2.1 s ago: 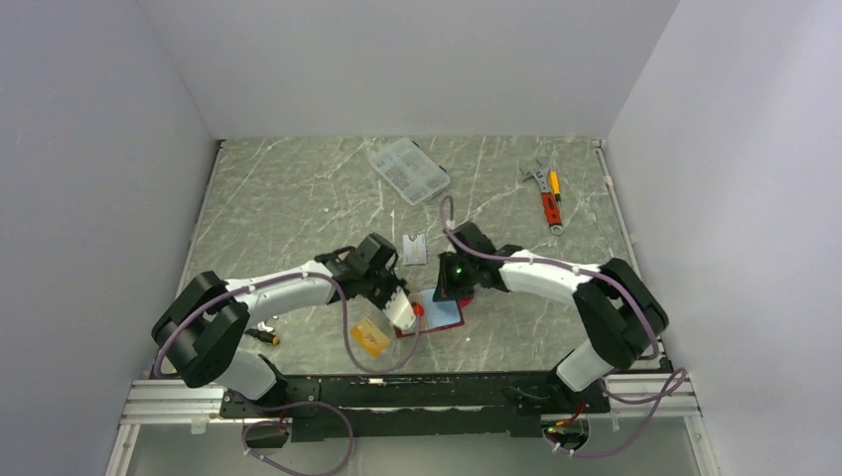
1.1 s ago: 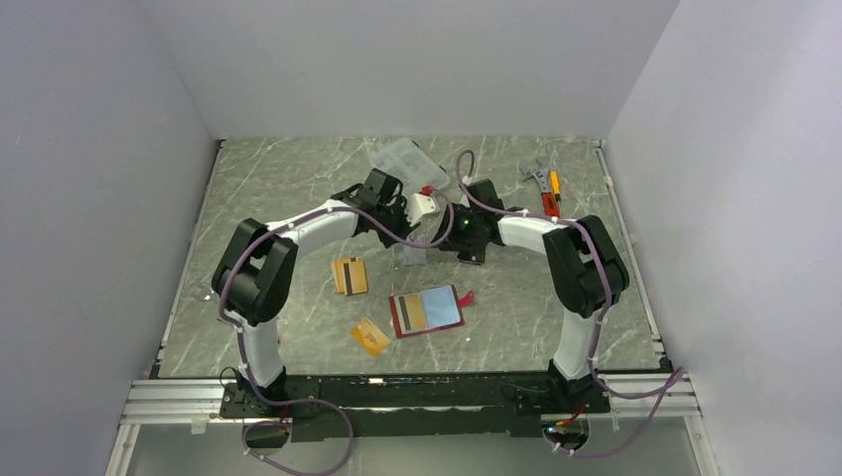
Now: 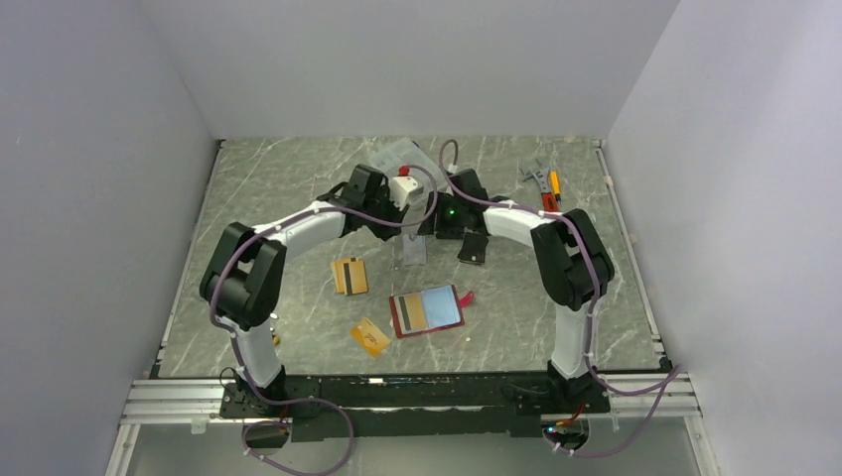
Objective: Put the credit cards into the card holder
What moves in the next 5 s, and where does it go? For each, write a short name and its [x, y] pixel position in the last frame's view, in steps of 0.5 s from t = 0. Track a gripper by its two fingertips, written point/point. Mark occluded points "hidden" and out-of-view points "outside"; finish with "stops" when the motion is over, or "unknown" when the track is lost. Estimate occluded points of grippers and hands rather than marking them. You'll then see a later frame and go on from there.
robot's left gripper: [400, 231]/[402, 233] [410, 253]/[411, 255] [409, 253]/[410, 254] [415, 251]/[416, 253] [421, 251]/[422, 252] [422, 251]/[422, 252] [418, 251]/[419, 252] [413, 251]/[415, 253] [395, 220]/[406, 229] [397, 232]/[402, 234] [400, 227]/[402, 229]
robot's right gripper: [420, 233]/[437, 236] [425, 233]/[437, 236] [422, 234]/[433, 237] [424, 240]/[432, 243] [432, 244]/[437, 248] [432, 248]/[435, 251] [426, 248]/[429, 251] [420, 253]/[420, 253] [422, 245]/[422, 245] [423, 241]/[423, 241] [418, 239]/[418, 239]

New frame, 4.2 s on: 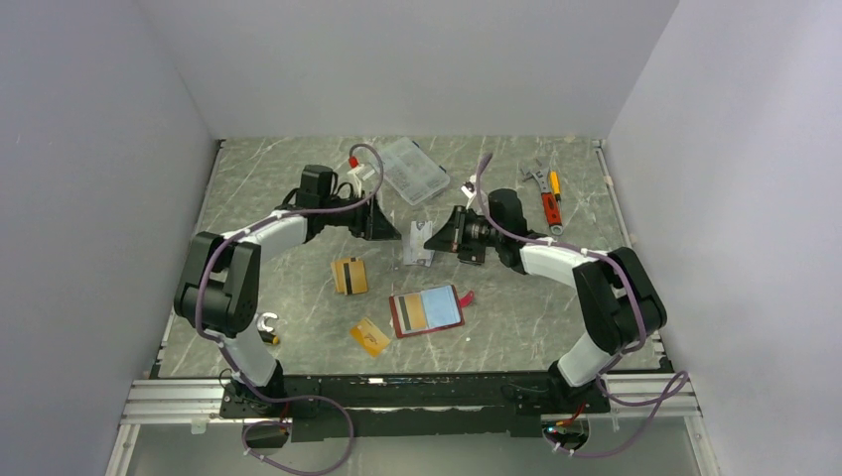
silver credit card: [422, 237] [418, 235] [414, 234] [408, 235] [400, 239] [398, 242] [407, 239] [426, 253] [446, 274] [465, 293] [465, 297]
robot's left gripper: [392, 232]/[401, 236] [398, 231]/[402, 233] [401, 227]/[402, 228] [401, 227]/[401, 227] [401, 228]/[401, 228] [402, 227]/[402, 227] [404, 227]/[404, 227] [404, 229]/[404, 229] [395, 229]/[395, 229] [416, 277]/[416, 279] [403, 297]/[403, 299]
robot's right gripper: [425, 245]/[426, 245] [420, 237]/[420, 237] [415, 241]/[415, 241] [413, 241]/[413, 241] [404, 245]/[404, 245] [396, 241]/[398, 242] [400, 242]/[400, 242] [415, 237]/[415, 237] [435, 249]/[435, 249] [462, 299]/[462, 299] [466, 306]/[466, 306]

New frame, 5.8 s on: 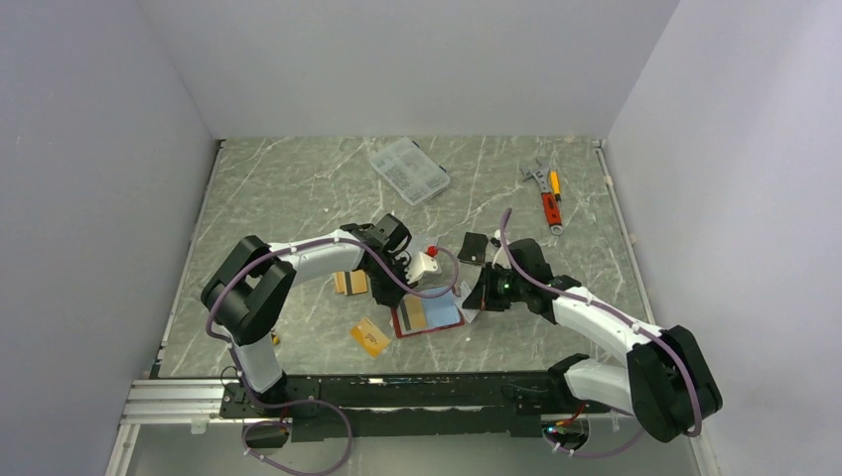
silver credit card: [467, 304] [467, 310] [459, 313] [458, 313] [444, 311] [433, 307] [433, 282] [422, 270] [414, 266] [415, 272] [416, 277]
robot's left gripper: [397, 307]/[397, 307] [397, 307]/[397, 307] [397, 307]/[397, 307] [397, 307]/[397, 307] [395, 303]/[395, 304] [393, 291]/[393, 292] [403, 263]/[405, 267] [405, 260]/[405, 261] [404, 256]/[403, 257] [402, 261]/[402, 261] [404, 266]/[404, 266]
robot's right gripper: [465, 304]/[465, 304] [464, 311]/[465, 311] [455, 314]/[455, 314] [454, 315]/[454, 315] [443, 310]/[443, 310] [429, 313]/[429, 313] [432, 284]/[432, 284] [419, 273]/[419, 273] [411, 269]/[411, 269] [410, 267]/[412, 267] [412, 259]/[413, 258]

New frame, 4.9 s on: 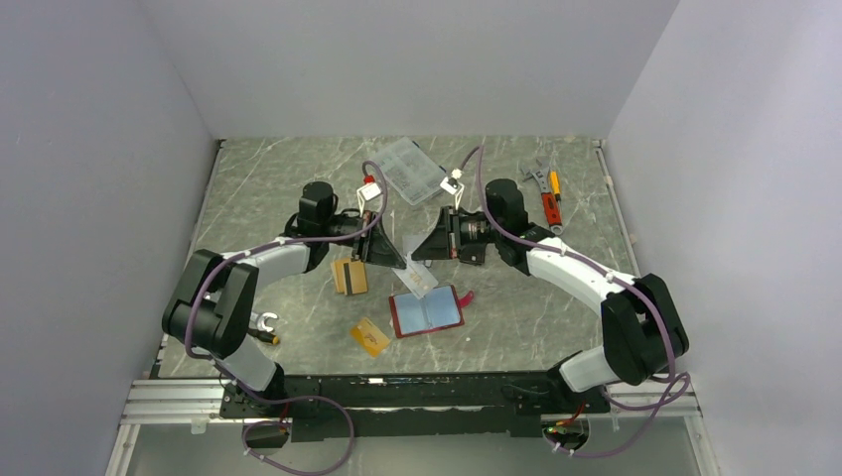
silver credit card: [416, 277] [419, 284] [430, 298] [437, 308] [435, 311] stops
robot's left gripper: [404, 266]/[404, 266] [404, 266]/[404, 266] [402, 268]/[403, 272] [397, 301]/[397, 304] [394, 310]/[394, 313] stops
robot's right gripper: [412, 256]/[412, 256] [415, 266]/[415, 266] [438, 295]/[438, 295] [440, 288]/[440, 288] [435, 291]/[435, 291] [437, 294]/[437, 294] [438, 293]/[438, 293] [437, 293]/[437, 294] [436, 297]/[436, 297] stops

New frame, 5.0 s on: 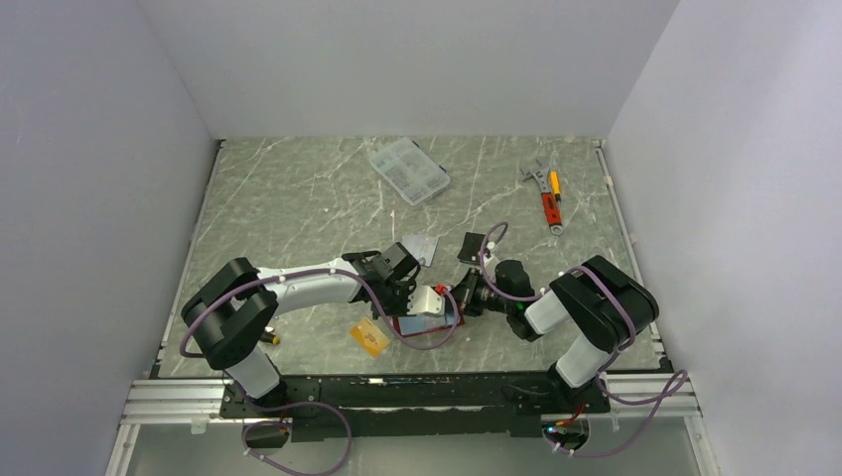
silver credit card: [432, 313] [430, 314] [427, 314] [424, 314] [421, 315] [418, 316] [415, 316] stops
robot's left gripper: [395, 313]/[395, 313] [395, 313]/[395, 313] [395, 313]/[395, 313] [395, 313]/[395, 313] [395, 313]/[395, 313] [394, 313]/[394, 313] [395, 313]/[395, 313] [395, 313]/[395, 313] [395, 313]/[395, 313] [390, 304]/[390, 304] [423, 256]/[423, 256]
robot's right gripper: [435, 302]/[435, 302] [431, 300]/[431, 300] [432, 303]/[432, 303] [426, 302]/[426, 302] [426, 298]/[433, 300] [435, 304]/[436, 304] [422, 307]/[422, 307] [426, 304]/[426, 304] [420, 313]/[420, 313] [447, 263]/[454, 265] [473, 236]/[497, 245]

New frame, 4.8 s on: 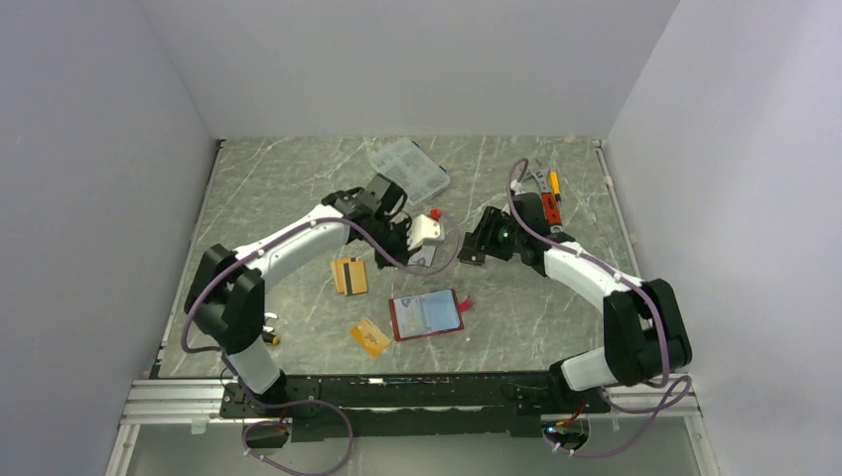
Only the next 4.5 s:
black credit card: [474, 249] [473, 249] [472, 249] [463, 250] [456, 256] stops
robot's left gripper: [406, 268]/[406, 268] [425, 255]/[425, 255] [417, 254]/[417, 254] [414, 257]/[414, 257] [411, 260]/[411, 260] [416, 255]/[416, 255] [447, 256]/[447, 256] [449, 262]/[449, 262] [454, 261]/[454, 261] [457, 263]/[457, 263]
robot's right gripper: [466, 244]/[480, 249] [471, 231]/[501, 241] [456, 236]/[487, 241] [453, 248]/[476, 250] [445, 257]/[465, 258] [452, 263]/[476, 267] [467, 261]/[478, 268] [466, 257]/[474, 264] stops

